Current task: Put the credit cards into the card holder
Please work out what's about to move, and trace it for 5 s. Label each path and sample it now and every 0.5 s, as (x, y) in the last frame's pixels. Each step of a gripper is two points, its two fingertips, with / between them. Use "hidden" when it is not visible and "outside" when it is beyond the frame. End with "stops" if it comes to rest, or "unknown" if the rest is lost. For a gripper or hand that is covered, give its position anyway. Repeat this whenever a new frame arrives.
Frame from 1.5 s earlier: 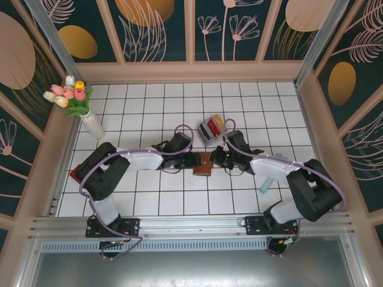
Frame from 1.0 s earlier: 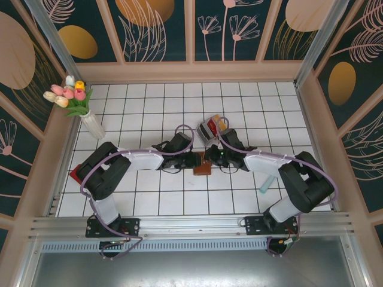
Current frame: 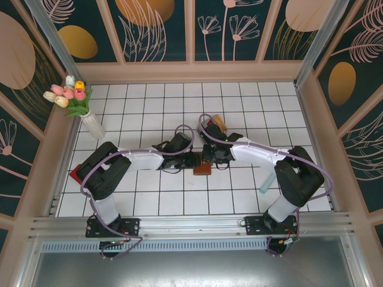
robot's right gripper: (206, 157)/(213, 158) (208, 157)/(212, 157) (210, 157)/(210, 158) (205, 160)/(205, 160) (206, 161)/(206, 161) (203, 161)/(203, 161) (202, 160)/(202, 160) (202, 155)/(206, 157) (210, 157)/(211, 157) (211, 157)/(211, 157) (211, 161)/(211, 161)

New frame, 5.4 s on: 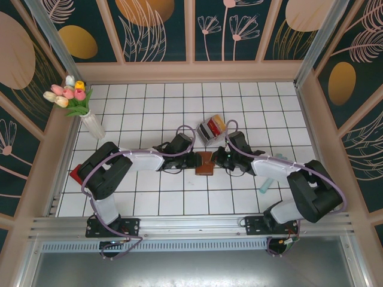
robot's right gripper: (212, 159)/(212, 159) (212, 162)/(212, 162) (211, 163)/(211, 163) (210, 161)/(210, 161) (210, 157)/(210, 157) (208, 160)/(209, 160) (208, 161)/(208, 161) (207, 161)/(207, 161) (207, 162)/(207, 162) (206, 161)/(206, 161) (230, 137)/(235, 139)

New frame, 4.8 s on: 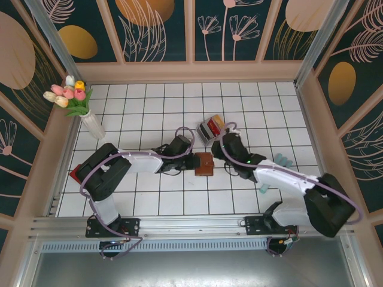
robot's left gripper: (194, 164)/(199, 163) (189, 158)/(197, 157) (192, 162)/(199, 162) (192, 162)/(199, 162) (192, 162)/(199, 162) (192, 162)/(199, 162) (192, 162)/(199, 163) (192, 163)/(199, 163) (193, 163)/(197, 163) (192, 162)/(196, 162) (163, 144)/(177, 143)
robot's right gripper: (215, 145)/(219, 146) (225, 144)/(227, 145) (209, 161)/(210, 162) (209, 163)/(209, 163) (207, 160)/(207, 160) (208, 160)/(209, 160) (207, 162)/(207, 163) (205, 162)/(206, 163) (204, 162)/(204, 162) (204, 160)/(206, 160) (254, 120)/(274, 128)

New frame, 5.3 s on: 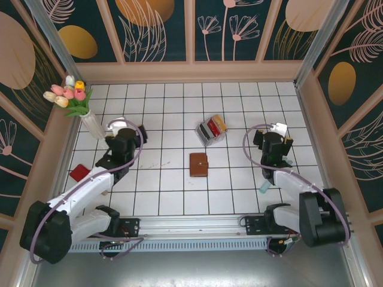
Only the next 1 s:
robot's left gripper: (117, 134)/(138, 127) (99, 140)/(120, 135) (99, 134)/(121, 130)

